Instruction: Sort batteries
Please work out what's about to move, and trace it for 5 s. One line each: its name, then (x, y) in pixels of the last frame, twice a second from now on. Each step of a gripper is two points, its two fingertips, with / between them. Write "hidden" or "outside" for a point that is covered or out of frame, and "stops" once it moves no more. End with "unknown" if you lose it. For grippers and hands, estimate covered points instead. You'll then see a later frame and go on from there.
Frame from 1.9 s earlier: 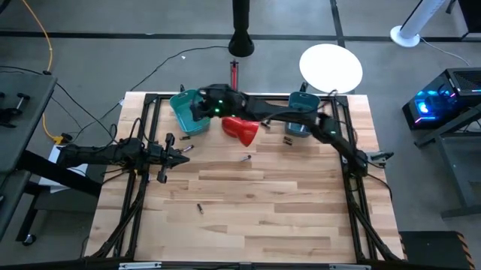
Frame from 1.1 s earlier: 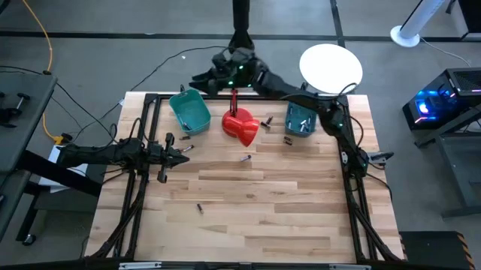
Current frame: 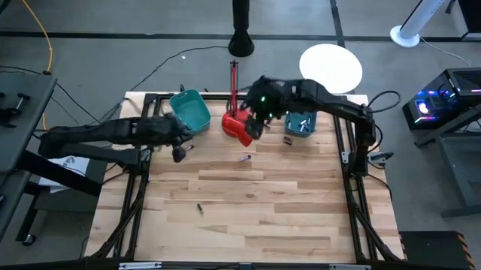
teal plastic bin: (190, 112) (190, 112) (190, 112) (186, 118) (185, 122) stops
dark battery: (185, 124) hidden hidden hidden hidden hidden hidden (186, 139) hidden (186, 139) (186, 139)
silver-tipped battery: (188, 149) (183, 152) (178, 155) (179, 157) (180, 157) (180, 157) (180, 157) (180, 157) hidden hidden hidden
robot's left gripper: (193, 137)/(193, 137) (188, 154)/(190, 155) (183, 145)/(188, 152) (189, 162)/(189, 163) (207, 136)/(207, 137) (263, 111)/(263, 112) (294, 108)/(296, 112) (262, 116)/(263, 125) (200, 137)/(203, 144) (156, 170)/(156, 171) (155, 180)/(155, 180)
robot's right gripper: (244, 123)/(250, 114) (264, 149)/(267, 138) (265, 145)/(270, 134) (262, 145)/(267, 134) (266, 141)/(271, 130) (294, 111)/(304, 102) (294, 102)/(305, 94) (293, 101)/(304, 93) (292, 102)/(303, 94) (289, 100)/(300, 92) (288, 100)/(298, 92)

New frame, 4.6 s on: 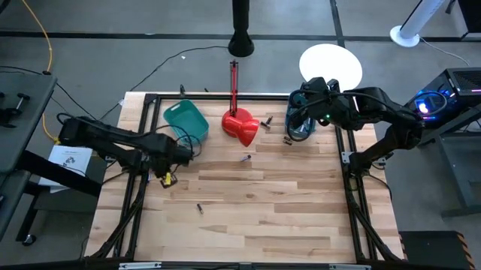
robot's left gripper: (159, 174)/(159, 174) (153, 182)/(153, 182) (146, 186)/(146, 186) (149, 184)/(149, 184) (157, 176)/(157, 176) (161, 175)/(161, 175) (157, 176)/(157, 176) (162, 170)/(162, 170) (174, 171)/(174, 171) (182, 161)/(183, 165) (177, 157)/(175, 167)
robot's right gripper: (288, 100)/(299, 92) (288, 100)/(298, 92) (288, 100)/(298, 92) (288, 99)/(298, 91) (281, 103)/(291, 95) stops

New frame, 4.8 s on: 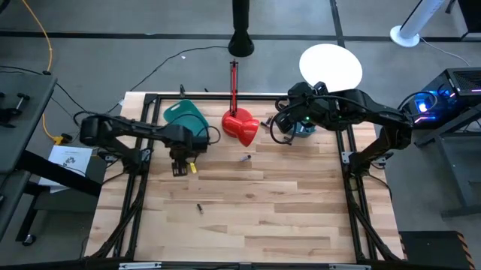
teal plastic bin: (186, 122) (194, 120) (195, 126) stops
silver-tipped battery: hidden hidden hidden (236, 185) (259, 174) hidden hidden hidden hidden hidden hidden
robot's left gripper: (178, 155)/(178, 164) (179, 159)/(176, 168) (181, 162)/(181, 162) (195, 139)/(195, 139) (205, 140)/(205, 140) (201, 136)/(201, 136) (200, 124)/(200, 124) stops
robot's right gripper: (280, 105)/(291, 97) (280, 105)/(291, 97) (280, 105)/(291, 97) (280, 107)/(290, 98) (271, 143)/(279, 133) (290, 155)/(297, 147) (291, 153)/(299, 148) (289, 149)/(297, 143) (294, 157)/(294, 157) (301, 120)/(301, 120) (302, 113)/(309, 111)

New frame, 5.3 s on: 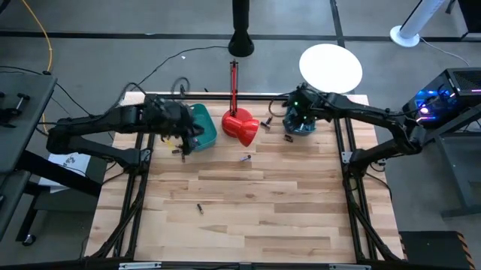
blue and silver battery: (246, 158) hidden hidden hidden hidden hidden hidden (307, 120) stops
robot's left gripper: (204, 129)/(204, 131) (212, 144)/(214, 154) (207, 141)/(210, 151) (207, 140)/(209, 150) (207, 140)/(210, 149) (195, 123)/(199, 132) (202, 124)/(206, 132) (179, 146)/(186, 150) (175, 168)/(183, 173) (171, 146)/(177, 153) (175, 145)/(177, 153)
robot's right gripper: (291, 121)/(300, 117) (274, 162)/(278, 153) (247, 172)/(248, 162) (244, 162)/(245, 153) (248, 171)/(248, 166) (265, 141)/(266, 140) (300, 102)/(303, 101) (294, 110)/(303, 106) (289, 113)/(298, 109) (285, 112)/(293, 108) (285, 111)/(293, 108)

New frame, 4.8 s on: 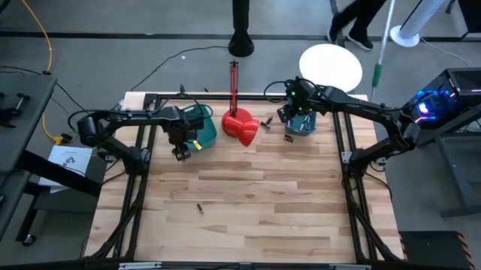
teal plastic bin: (196, 127) (196, 127) (196, 127) (196, 127) (196, 127) (196, 128) (196, 129) (196, 129) (200, 129) (206, 128) (207, 128)
dark battery: (197, 142) (197, 142) (197, 142) (197, 142) (197, 142) (196, 143) (196, 145) (195, 146) (199, 144) (208, 141) (210, 141)
robot's left gripper: (177, 143)/(179, 151) (176, 146)/(177, 153) (177, 151)/(177, 151) (175, 150)/(176, 153) (173, 150)/(175, 159) (171, 152)/(172, 153) (187, 135)/(190, 140) (178, 130)/(180, 139) (185, 127)/(188, 134) (178, 137)/(179, 145) (179, 146)/(178, 153)

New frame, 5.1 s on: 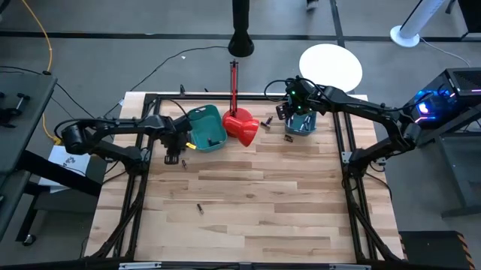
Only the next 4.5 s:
dark battery: (210, 141) (210, 141) (207, 137) (211, 131) (212, 130) (212, 131) (214, 130) (216, 126) stops
dark battery: (184, 164) (184, 164) (184, 164) hidden hidden hidden hidden (209, 140) stops
robot's left gripper: (178, 147)/(178, 152) (190, 126)/(191, 127) (191, 136)/(194, 144) (186, 158)/(180, 168) (185, 166)/(182, 170) (194, 150)/(194, 151) (204, 127)/(205, 135) (198, 184)/(190, 192) (205, 205)/(196, 211) (200, 198)/(199, 199)

